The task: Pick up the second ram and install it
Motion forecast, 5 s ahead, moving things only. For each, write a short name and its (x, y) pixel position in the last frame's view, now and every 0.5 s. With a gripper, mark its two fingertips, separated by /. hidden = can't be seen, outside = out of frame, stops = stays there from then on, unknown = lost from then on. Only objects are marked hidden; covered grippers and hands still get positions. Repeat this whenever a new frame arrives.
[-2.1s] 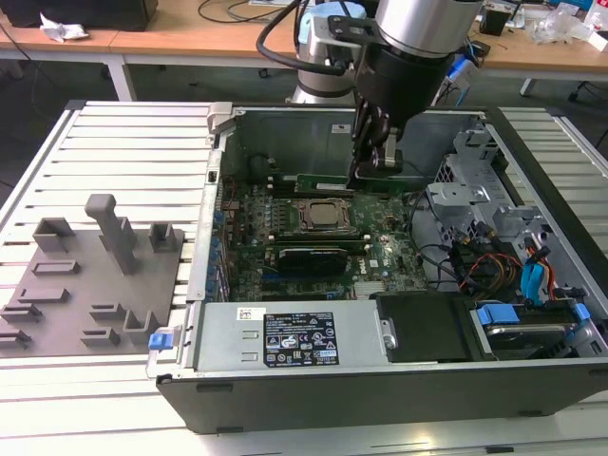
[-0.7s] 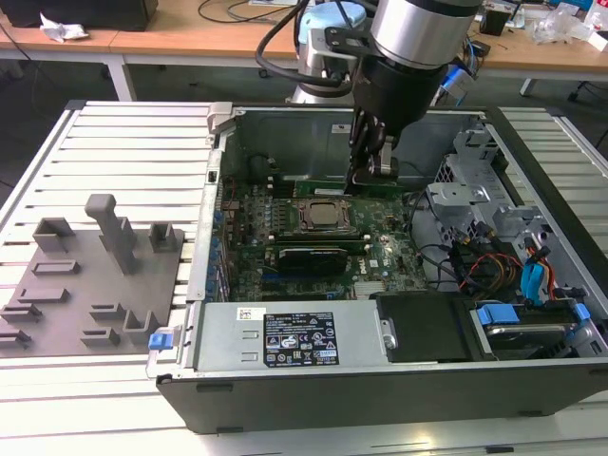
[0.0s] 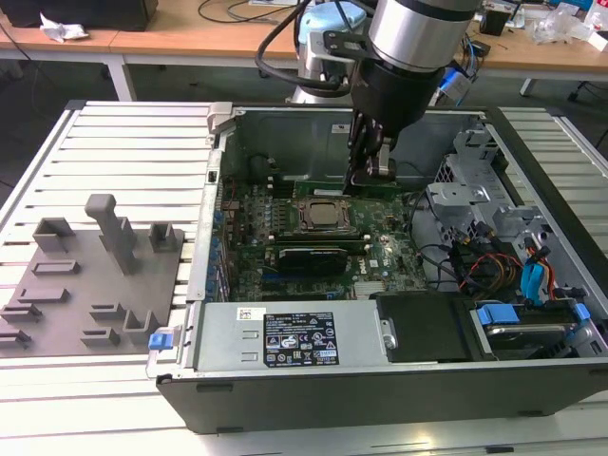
green RAM stick: (347, 191) (346, 194) (344, 197) (341, 201) (337, 205) (333, 210) (330, 214) (328, 218) (326, 222) (323, 226) (321, 230)
gripper: (341, 206)/(342, 208) (341, 208)/(341, 210) (339, 213)/(339, 215) (332, 214)/(332, 216) (329, 217)/(329, 219) (326, 223)/(326, 225) (323, 228)/(323, 230) (319, 231)/(320, 233) (318, 239)/(318, 241) stops

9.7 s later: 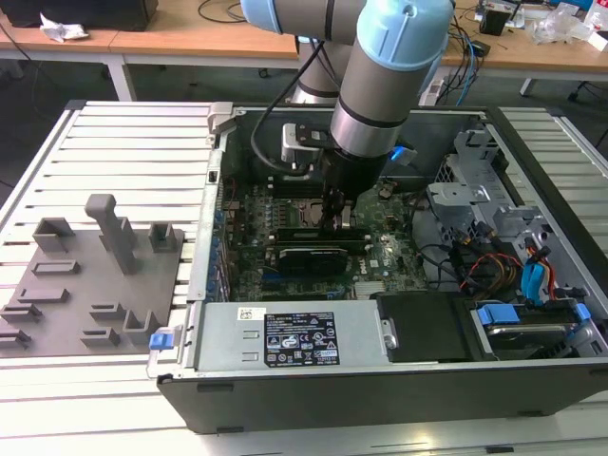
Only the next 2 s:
gripper: (320, 246)/(320, 248) (320, 245)/(321, 249) (321, 230)/(321, 236) (321, 224)/(321, 224) (321, 224)/(321, 224)

